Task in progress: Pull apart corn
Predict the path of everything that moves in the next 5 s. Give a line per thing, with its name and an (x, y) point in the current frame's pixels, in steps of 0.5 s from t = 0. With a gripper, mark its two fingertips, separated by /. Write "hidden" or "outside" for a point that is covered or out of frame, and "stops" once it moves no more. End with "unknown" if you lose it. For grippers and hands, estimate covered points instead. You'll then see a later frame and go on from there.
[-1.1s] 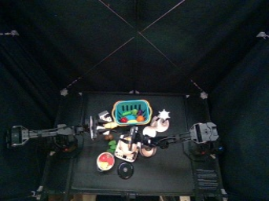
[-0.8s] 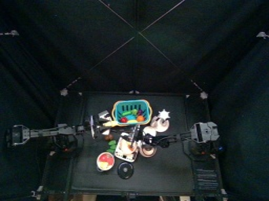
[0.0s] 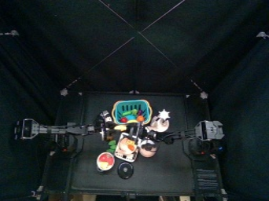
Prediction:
right gripper: (127, 131)/(129, 139) (127, 131)/(129, 139) (124, 133)/(126, 140) (124, 132)/(126, 139) (124, 130)/(124, 137) stops

